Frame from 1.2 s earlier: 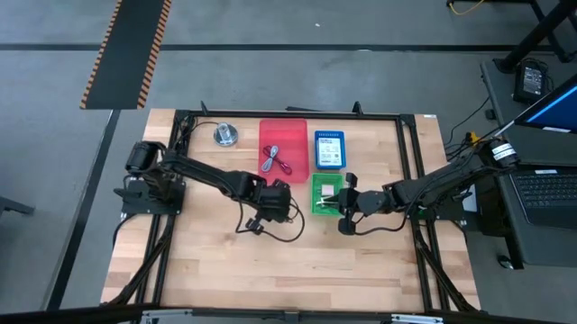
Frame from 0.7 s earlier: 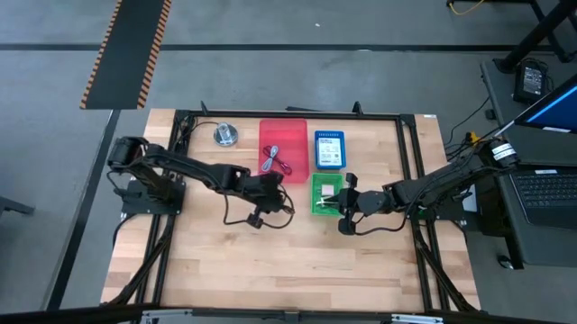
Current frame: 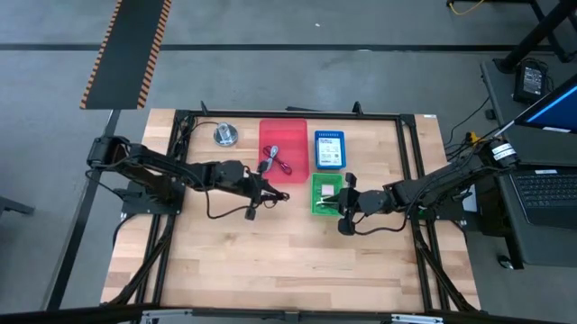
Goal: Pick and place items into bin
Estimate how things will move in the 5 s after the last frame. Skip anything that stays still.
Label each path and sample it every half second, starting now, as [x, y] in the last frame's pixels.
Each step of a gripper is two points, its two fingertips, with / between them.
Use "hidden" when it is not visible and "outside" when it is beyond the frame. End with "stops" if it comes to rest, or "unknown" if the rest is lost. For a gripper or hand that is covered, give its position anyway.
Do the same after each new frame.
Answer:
black coiled cable: [277, 199] [278, 178] [279, 157] [284, 144] [289, 144] stops
robot's left gripper: [283, 197]/[283, 199] [282, 173]/[282, 175] [282, 153]/[283, 155] [282, 142]/[282, 143] [290, 142]/[291, 144] [285, 143]/[286, 145] [284, 138]/[286, 144] [280, 155]/[280, 155] [246, 165]/[246, 165] [232, 165]/[232, 165] [230, 166]/[230, 166]

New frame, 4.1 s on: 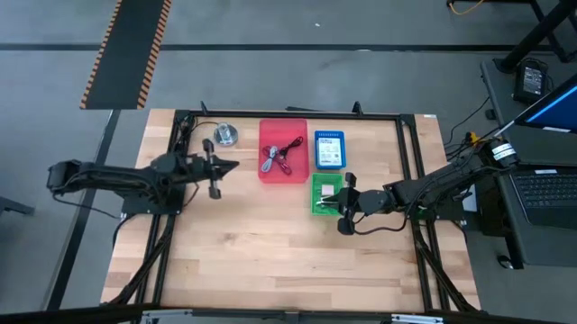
robot's right gripper: [322, 203]/[322, 201] [321, 202]/[322, 201] [326, 197]/[326, 196] [343, 192]/[343, 190] [362, 184]/[362, 184] [361, 188]/[361, 188] [360, 191]/[360, 191] [361, 196]/[361, 196] stops

